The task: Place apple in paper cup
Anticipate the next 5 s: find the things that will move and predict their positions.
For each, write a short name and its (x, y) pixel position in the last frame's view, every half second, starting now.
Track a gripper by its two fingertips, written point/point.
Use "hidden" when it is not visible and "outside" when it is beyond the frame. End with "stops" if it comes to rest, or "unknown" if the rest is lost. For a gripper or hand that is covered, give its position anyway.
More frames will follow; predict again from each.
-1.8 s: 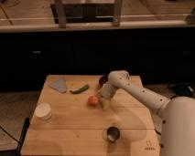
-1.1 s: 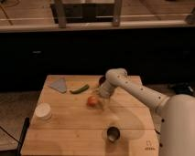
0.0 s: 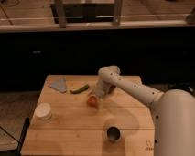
red apple: (92, 101) (91, 100) (91, 100) (90, 99) (89, 98) (88, 97) (87, 97) (84, 96) (81, 96) (77, 97) (74, 97)
robot's right gripper: (98, 109)/(89, 99) (94, 105)/(92, 103) (92, 104)/(91, 103) (92, 102)/(91, 101) (90, 100)/(89, 100) (88, 99)/(88, 98) (86, 98)/(85, 97) (81, 97)/(80, 96) (77, 97)/(76, 97) (69, 97)/(68, 97) (62, 98)/(61, 97)

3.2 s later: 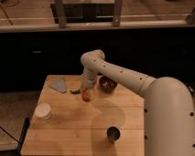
red apple: (87, 96) (83, 96) (79, 97) (76, 97) (72, 97) (69, 97) (65, 97) (62, 97) (58, 98) (54, 98) (51, 98)
robot's right gripper: (85, 97)/(84, 96) (80, 97)/(79, 96) (73, 97)/(72, 96) (66, 97)/(65, 97) (58, 98)/(57, 97) (54, 98)/(53, 98) (51, 99)/(50, 98) (49, 100)/(48, 99) stops

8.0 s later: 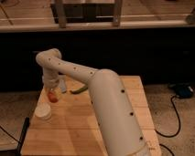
red apple: (53, 97) (53, 97) (51, 98) (47, 100) (43, 101) (40, 103) (40, 106) (43, 110) stops
robot's right gripper: (55, 101)/(48, 98) (55, 100)/(48, 97) (50, 100)/(49, 100) (46, 101)/(45, 101) (41, 104)/(40, 103) (43, 108)/(33, 105) (48, 109)/(27, 104) (48, 109)/(26, 104) (48, 108)/(26, 103) stops

